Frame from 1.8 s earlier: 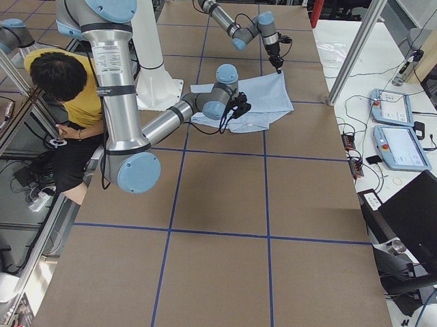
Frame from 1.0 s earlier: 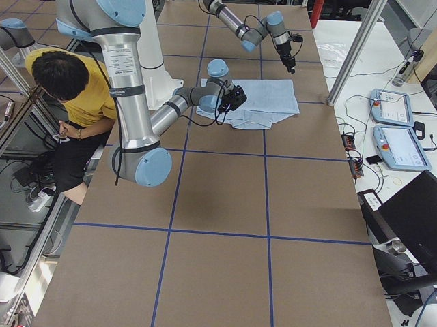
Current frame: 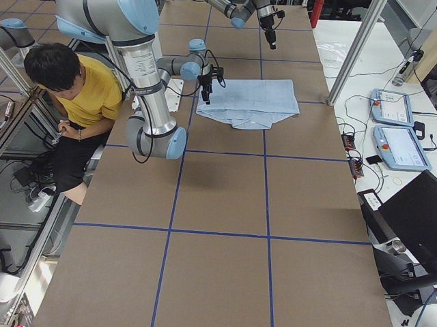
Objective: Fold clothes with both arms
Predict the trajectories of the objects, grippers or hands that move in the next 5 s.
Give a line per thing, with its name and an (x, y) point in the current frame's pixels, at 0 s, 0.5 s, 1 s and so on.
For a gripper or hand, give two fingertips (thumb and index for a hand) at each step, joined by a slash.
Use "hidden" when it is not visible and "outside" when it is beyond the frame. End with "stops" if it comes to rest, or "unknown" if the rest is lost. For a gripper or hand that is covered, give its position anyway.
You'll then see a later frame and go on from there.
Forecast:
green-handled reacher stick: (60, 133) (56, 137) (52, 138) (51, 131) (50, 125) (50, 124) stops
hand on the right: (61, 124)/(59, 132) (56, 127)/(55, 134) (53, 127)/(53, 134) (55, 121)/(53, 128) (56, 116)/(53, 123) stops
robot's left gripper: (273, 50)/(274, 50) (270, 49)/(272, 50) (270, 50)/(272, 50) (270, 49)/(272, 49) (270, 48)/(272, 48) (268, 44)/(270, 44) stops
robot's right gripper: (211, 94)/(209, 104) (208, 100)/(212, 108) (207, 106)/(211, 112) (205, 116)/(210, 122) (203, 119)/(206, 126) (212, 105)/(216, 112) (221, 105)/(224, 112) (227, 112)/(230, 119) (223, 118)/(225, 128) (220, 110)/(216, 120) (214, 100)/(203, 110)

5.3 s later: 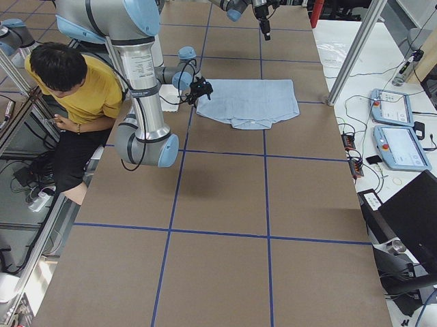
green-handled reacher stick: (51, 121) (54, 135) (59, 148) (68, 151) (78, 155) (80, 162) (68, 167) (60, 141) (67, 135) stops
hand on the left: (62, 119)/(57, 121) (66, 120)/(62, 122) (70, 120)/(67, 122) (76, 122)/(72, 127) (82, 125)/(77, 132) (81, 123)/(75, 134) (69, 118)/(63, 129) (60, 122)/(57, 128) (69, 131)/(66, 137) (69, 135)/(65, 141) (66, 139)/(62, 144)
hand on the right: (55, 115)/(52, 121) (57, 128)/(54, 134) (59, 141)/(56, 147) (67, 150)/(66, 158) (76, 159)/(75, 168) (76, 162)/(76, 171) (64, 150)/(65, 158) (62, 129)/(60, 137) (68, 126)/(66, 134) stops
robot's left gripper: (267, 41)/(269, 41) (267, 41)/(269, 41) (268, 41)/(269, 41) (268, 41)/(269, 41) (267, 40)/(269, 40) (267, 40)/(269, 40) (259, 45)/(261, 44) (229, 62)/(232, 61) (208, 75)/(211, 75) (202, 79)/(205, 80) (202, 80)/(204, 81)
robot's right gripper: (209, 100)/(196, 108) (208, 100)/(195, 106) (208, 103)/(195, 109) (208, 106)/(196, 112) (205, 109)/(199, 111) (203, 108)/(203, 109) (202, 105)/(202, 105) stops

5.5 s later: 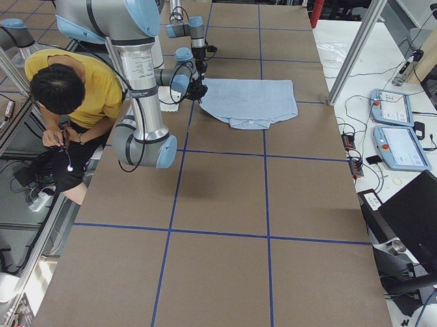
light blue shirt: (249, 103) (247, 102) (246, 100) (251, 101) (258, 103) (261, 103) (263, 103) stops
green-handled reacher stick: (65, 136) (65, 136) (65, 136) (65, 136) (65, 136) (65, 136) (65, 136) (65, 136) (65, 141) (66, 146) (71, 151)
hand on the left: (63, 142)/(59, 146) (61, 143)/(57, 148) (60, 145)/(54, 150) (58, 145)/(52, 150) (56, 145)/(51, 149) (58, 145)/(51, 149) (62, 145)/(53, 149) (66, 145)/(56, 149) (63, 143)/(55, 147) (59, 140)/(54, 145) (63, 134)/(59, 138)
hand on the right: (66, 128)/(64, 136) (66, 128)/(64, 136) (66, 128)/(64, 136) (66, 128)/(64, 136) (66, 128)/(64, 136) (66, 128)/(64, 136) (66, 128)/(65, 136) (66, 129)/(65, 136) (66, 130)/(63, 136) (65, 131)/(61, 136) (68, 142)/(65, 149)
robot's left gripper: (203, 80)/(203, 80) (199, 72)/(199, 72) (202, 61)/(202, 61) (234, 64)/(234, 64) (265, 72)/(265, 72) (278, 75)/(279, 75) (282, 76)/(282, 76) (284, 77)/(284, 77) (287, 73)/(288, 73) (288, 65)/(292, 66) (278, 49)/(280, 51)
robot's right gripper: (200, 103)/(200, 103) (197, 100)/(197, 100) (206, 92)/(205, 92) (237, 89)/(237, 89) (264, 98)/(264, 98) (279, 105)/(278, 105) (282, 107)/(282, 108) (282, 109)/(282, 109) (287, 107)/(282, 111) (296, 110)/(286, 119) (294, 129)/(285, 141)

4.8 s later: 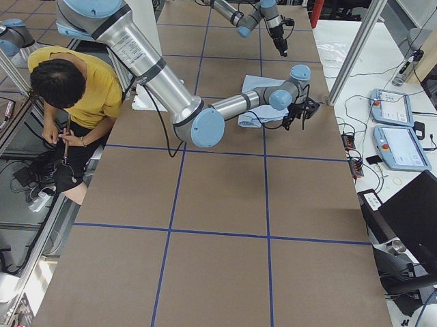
green-handled reacher stick: (66, 149) (76, 155) (73, 170) (70, 184) (67, 188) (63, 192) (53, 188) (45, 185) (44, 184) hidden hidden
hand on the left: (57, 139)/(53, 144) (70, 127)/(68, 131) outside outside outside outside outside outside outside outside outside
hand on the right: (64, 131)/(59, 136) (74, 156)/(73, 165) outside outside outside outside outside outside outside outside outside
robot's left gripper: (283, 57)/(286, 58) (272, 38)/(273, 39) (269, 18)/(268, 20) (265, 3)/(263, 6) outside/(255, 3) outside/(245, 3) outside/(242, 1) outside stops
robot's right gripper: (297, 119)/(287, 129) (289, 146)/(282, 160) (270, 176)/(266, 195) (249, 195)/(246, 217) (245, 195)/(243, 218) (248, 193)/(247, 215) (249, 193)/(248, 215) (248, 197)/(247, 219) (249, 200)/(248, 222) stops

